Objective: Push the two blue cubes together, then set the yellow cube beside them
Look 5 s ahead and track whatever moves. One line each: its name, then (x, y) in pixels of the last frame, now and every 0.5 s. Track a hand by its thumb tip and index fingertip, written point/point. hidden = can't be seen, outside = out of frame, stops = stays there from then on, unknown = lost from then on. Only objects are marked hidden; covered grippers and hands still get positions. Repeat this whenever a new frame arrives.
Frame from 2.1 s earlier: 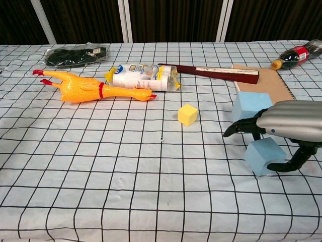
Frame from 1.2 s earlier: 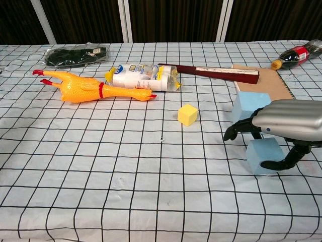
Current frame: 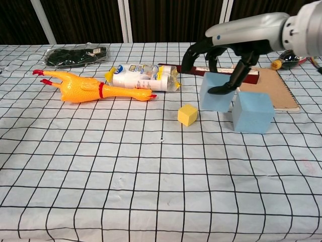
small blue cube: (218, 92) (202, 90) (206, 97) (214, 102) (219, 105) (220, 108) (223, 111) (225, 112) (227, 112) stops
robot hand: (209, 91)/(183, 72) (192, 92)/(171, 75) (198, 100)/(177, 84) (206, 105)/(185, 89) (211, 109)/(190, 93) (213, 112)/(192, 96) (215, 114)/(195, 98) (218, 115)/(198, 99) (219, 115)/(199, 99) stops

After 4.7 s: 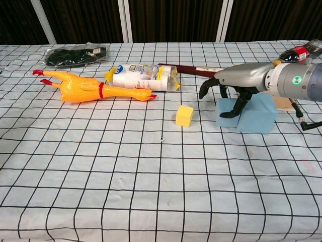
robot hand: (220, 115)/(200, 98) (221, 117)/(201, 99) (224, 117)/(203, 99) (225, 118)/(204, 99) (226, 119)/(203, 98) (228, 121)/(203, 97) (223, 117)/(197, 90) (209, 113)/(184, 84) (188, 117)/(168, 86) (172, 120)/(155, 88) (173, 116)/(158, 84)

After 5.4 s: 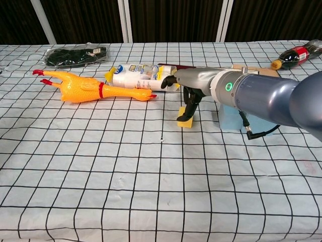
yellow cube: (185, 117) (185, 117) (185, 117) (185, 117) (185, 117) (188, 113) (198, 109) (202, 109) (204, 111) (208, 114) (210, 115)
robot hand: (177, 119)/(163, 88) (176, 120)/(162, 90) (175, 120)/(161, 92) (173, 119)/(160, 96) (172, 118)/(160, 99) (175, 113)/(162, 97) (186, 109)/(170, 94) (191, 109)/(173, 95) (194, 112)/(176, 99) (199, 115)/(181, 102) (204, 116)/(185, 104)

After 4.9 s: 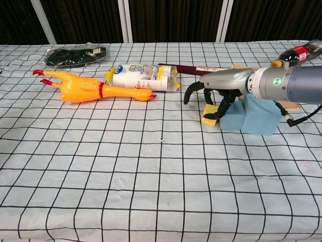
robot hand: (204, 116)/(185, 104) (205, 117)/(186, 105) (203, 111)/(183, 97) (200, 100)/(182, 88) (203, 94)/(189, 87) (209, 98)/(197, 96) (208, 107)/(198, 105) (206, 110)/(196, 108) (209, 114)/(199, 112) (213, 116)/(203, 114) (215, 118)/(205, 116)

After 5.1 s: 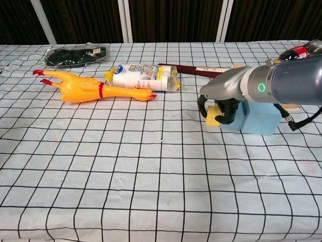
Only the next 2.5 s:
robot hand: (215, 118)/(205, 116) (218, 117)/(207, 116) (217, 117)/(207, 116) (229, 95)/(220, 93) (274, 44)/(267, 39) outside

